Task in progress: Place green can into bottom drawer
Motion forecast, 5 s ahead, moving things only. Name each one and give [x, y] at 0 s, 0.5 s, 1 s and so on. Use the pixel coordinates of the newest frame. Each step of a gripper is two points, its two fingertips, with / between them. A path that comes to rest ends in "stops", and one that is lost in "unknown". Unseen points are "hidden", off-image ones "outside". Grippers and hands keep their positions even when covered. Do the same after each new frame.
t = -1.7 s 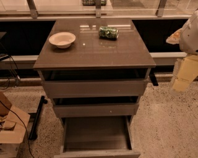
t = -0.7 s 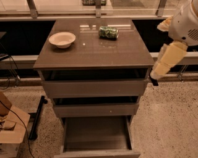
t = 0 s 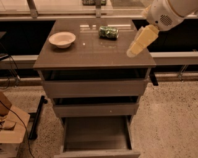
robot gripper: [130, 55]/[142, 14] [127, 50]/[139, 13] [120, 47]/[134, 15] [113, 46]/[129, 18] [110, 46]/[125, 23] [107, 45]/[120, 26] [103, 43]/[116, 25] [100, 41]/[113, 24] [99, 41]/[112, 24] [98, 40]/[111, 24] [98, 38]/[110, 24]

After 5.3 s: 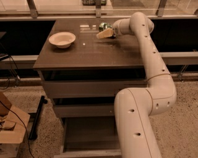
green can: [108, 30] [108, 30] [108, 30] [108, 29] [107, 30] [107, 30] [107, 30] [107, 30] [107, 30] [104, 29] [102, 29]
robot gripper: [98, 37]/[110, 24] [100, 33]/[109, 25] [104, 29]/[110, 25] [105, 29]/[110, 25] [104, 29]/[110, 25] [104, 30]/[110, 25] [104, 30]/[110, 25] [103, 30]/[110, 25] [103, 30]/[110, 25] [99, 33]/[109, 25] [96, 36]/[108, 25]

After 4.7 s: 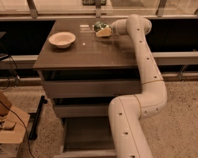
green can: [102, 29] [102, 29] [101, 29] [101, 29] [101, 29] [101, 26] [102, 22] [104, 23] [105, 26] [103, 29] [97, 34]
robot gripper: [97, 35]/[108, 25] [96, 36]/[107, 25] [95, 37]/[107, 25] [95, 36]/[106, 26] [97, 34]/[106, 26] [99, 31]/[106, 24] [101, 27]/[108, 19] [104, 28]/[110, 20] [105, 30]/[110, 22] [103, 33]/[108, 25] [97, 38]/[101, 30]

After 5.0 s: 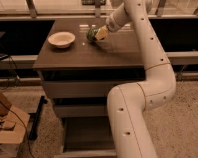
green can: [97, 34] [93, 40] [95, 39] [100, 36] [103, 37] [106, 35] [106, 35] [105, 37] [106, 44] [110, 47] [109, 58]
robot gripper: [97, 38]/[101, 30] [94, 45]/[99, 36] [98, 45]/[102, 35] [103, 42]/[107, 33] [105, 43]/[109, 33] [110, 42]/[113, 32] [111, 42]/[114, 31] [112, 45]/[115, 33] [114, 51]/[115, 39] [117, 56]/[118, 42] [115, 68]/[117, 54]

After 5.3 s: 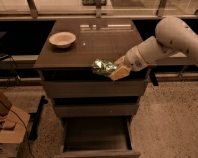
green can: [106, 69] [109, 76] [111, 83] [113, 91] [115, 100] [116, 106] [118, 114] [116, 115] [112, 121] [109, 127] [110, 131]
robot gripper: [112, 78]/[114, 65] [114, 85]/[117, 72] [116, 91]/[119, 79] [118, 99]/[120, 87] [119, 108]/[122, 97] [119, 115]/[122, 104] [120, 123]/[124, 113] [118, 123]/[122, 114] [114, 129]/[118, 120] [112, 134]/[115, 126] [111, 138]/[115, 130]

